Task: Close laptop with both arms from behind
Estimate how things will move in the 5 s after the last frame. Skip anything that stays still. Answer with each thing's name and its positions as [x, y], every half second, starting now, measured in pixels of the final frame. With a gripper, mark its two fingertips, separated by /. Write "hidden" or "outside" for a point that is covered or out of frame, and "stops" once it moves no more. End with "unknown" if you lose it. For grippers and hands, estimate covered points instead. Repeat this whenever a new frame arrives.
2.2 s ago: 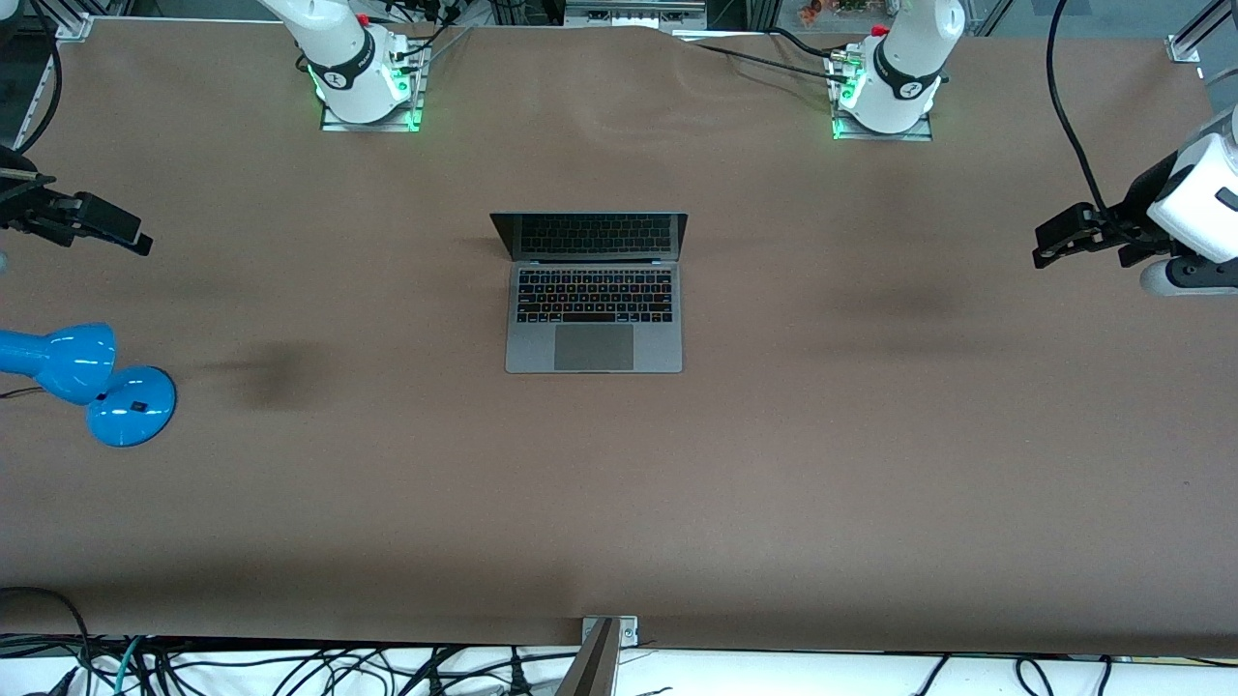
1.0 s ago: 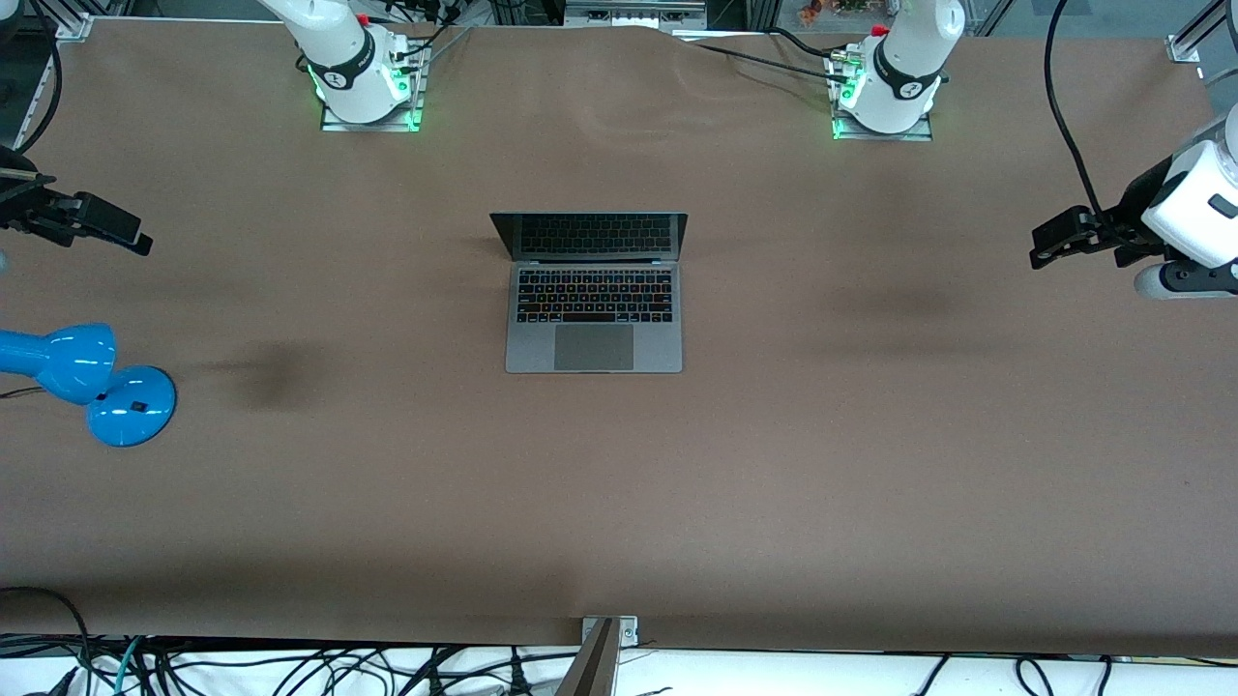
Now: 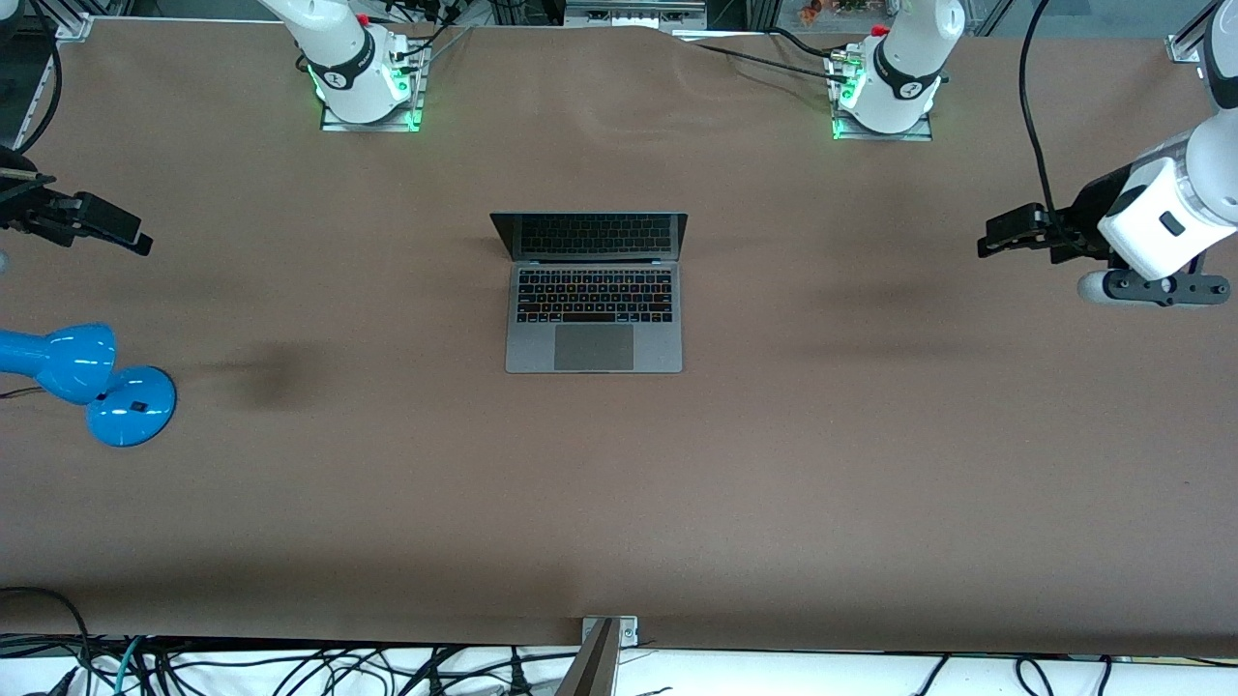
grey laptop: [592, 292] [592, 292] [592, 292] [592, 292] [592, 292] [592, 292] [592, 293] [592, 299] [592, 310] stops
robot's left gripper: [982, 249]/[1049, 254] [905, 235]/[972, 239] [814, 201]/[883, 203] [724, 183]/[789, 181] [677, 174]/[734, 168] [660, 175]/[694, 169] [660, 186]/[660, 186] [665, 216]/[665, 215] [661, 236]/[662, 236] [666, 266]/[667, 266] [673, 293]/[673, 293]
robot's right gripper: [74, 240]/[145, 248] [77, 238]/[147, 246] [173, 230]/[243, 228] [339, 199]/[404, 188] [452, 170]/[508, 164] [498, 170]/[508, 169] [521, 194]/[521, 194] [521, 221]/[522, 221] [519, 247]/[519, 247] [521, 277]/[522, 277] [527, 308]/[527, 308]

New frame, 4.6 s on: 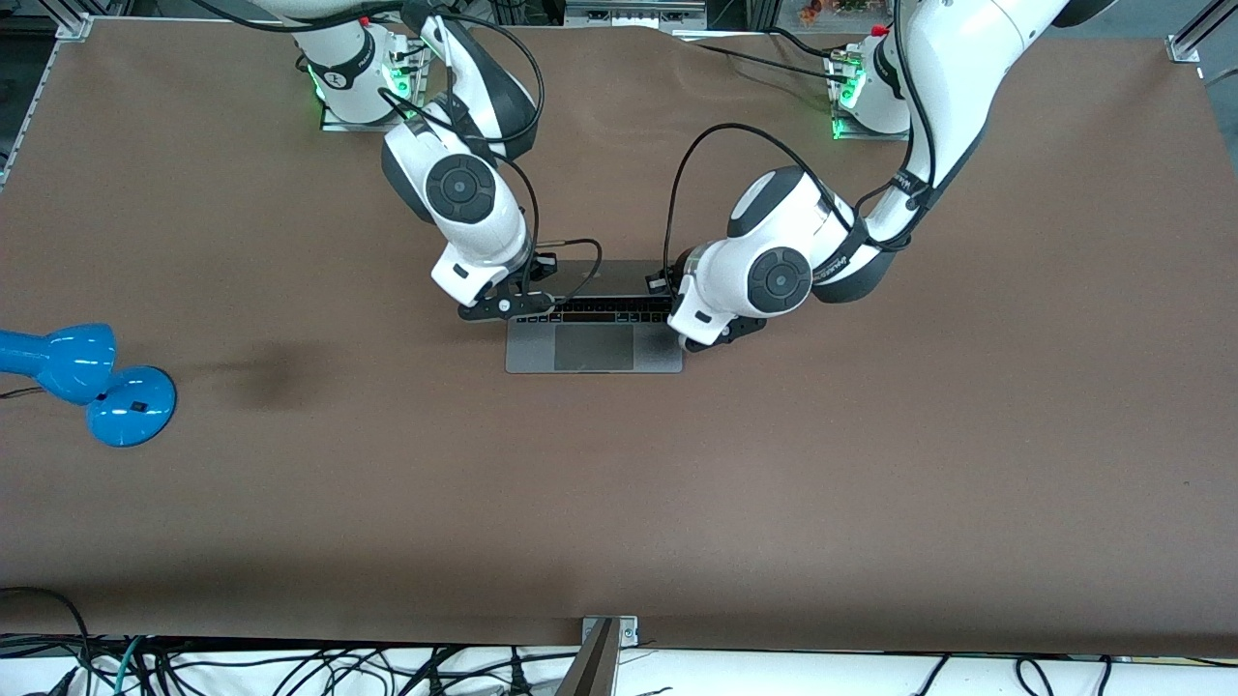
robot's left gripper: [667, 270]/[668, 270] [673, 299]/[674, 299] [675, 317]/[675, 316] [678, 334]/[678, 333] [677, 336]/[677, 336] [678, 361]/[706, 350] [745, 355]/[799, 339] [841, 339]/[903, 327] [939, 280]/[1009, 276] [999, 237]/[1074, 233] [1003, 239]/[1082, 236]
robot's right gripper: [521, 283]/[522, 283] [528, 313]/[529, 313] [530, 338]/[530, 338] [535, 346]/[535, 346] [520, 365]/[542, 361] [453, 369]/[508, 366] [393, 354]/[451, 356] [282, 329]/[345, 330] [149, 249]/[223, 246] [68, 197]/[146, 201] [81, 213]/[158, 220]

